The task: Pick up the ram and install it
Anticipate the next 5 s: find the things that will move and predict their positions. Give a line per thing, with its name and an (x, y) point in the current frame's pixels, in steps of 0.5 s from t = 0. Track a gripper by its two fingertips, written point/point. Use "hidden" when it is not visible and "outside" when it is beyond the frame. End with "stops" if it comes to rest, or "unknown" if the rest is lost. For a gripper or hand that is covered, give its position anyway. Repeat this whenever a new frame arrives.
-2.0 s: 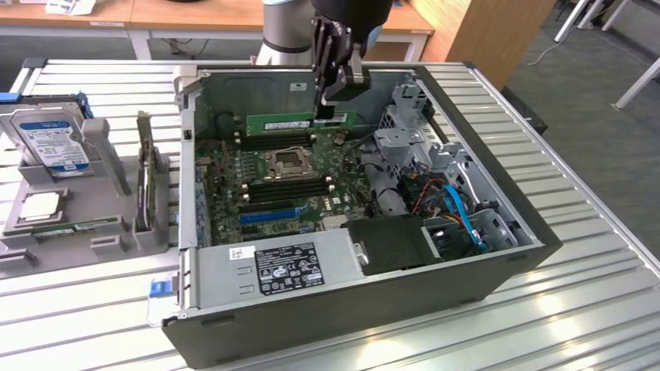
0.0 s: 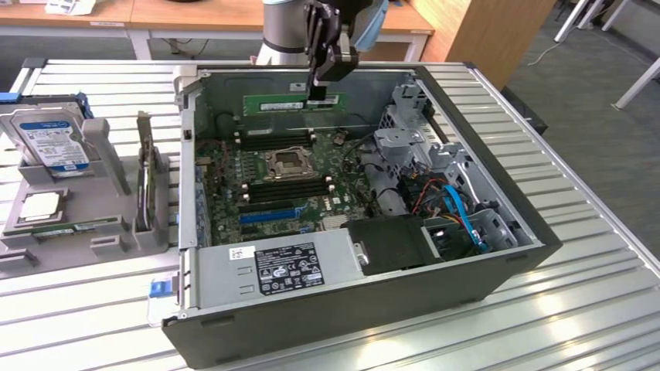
green RAM stick: (294, 104) (293, 101) (292, 99) (292, 100) (292, 102) (292, 109) (292, 114) (291, 119) (291, 123) stops
black robot gripper: (317, 100)/(319, 97) (315, 97)/(318, 94) (315, 95)/(317, 92) (314, 96)/(316, 93) (313, 99)/(315, 96) (312, 106)/(314, 102) (312, 111)/(314, 107) (311, 116)/(313, 112) (310, 120)/(312, 116) stops

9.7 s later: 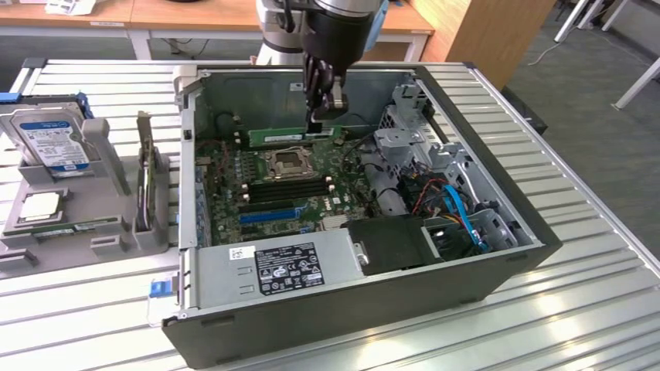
green RAM stick: (295, 136) (295, 139) (294, 141) (294, 144) (293, 147) (293, 149) (292, 152) (291, 155) (291, 158) stops
black robot gripper: (313, 133)/(316, 129) (313, 136)/(315, 131) (313, 138)/(315, 134) (312, 141)/(314, 137) (312, 144)/(314, 139) (311, 146)/(313, 142) (311, 149)/(313, 145) (311, 152)/(313, 148) (310, 155)/(312, 151) stops

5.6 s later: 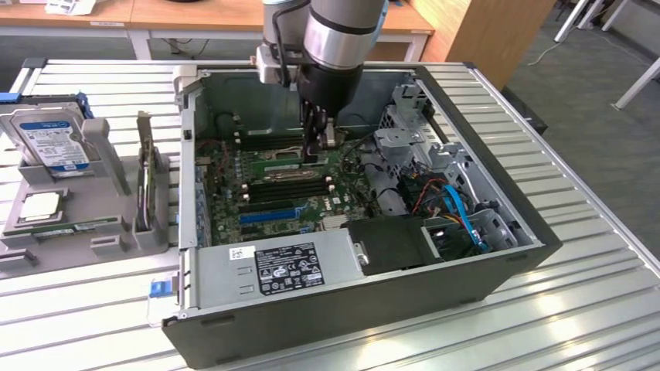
green RAM stick: (290, 165) (290, 168) (290, 171) (289, 173) (289, 175) stops
black robot gripper: (309, 163)/(311, 159) (309, 166)/(311, 162) (309, 169)/(310, 165) (309, 171)/(310, 167) (308, 173)/(309, 169) stops

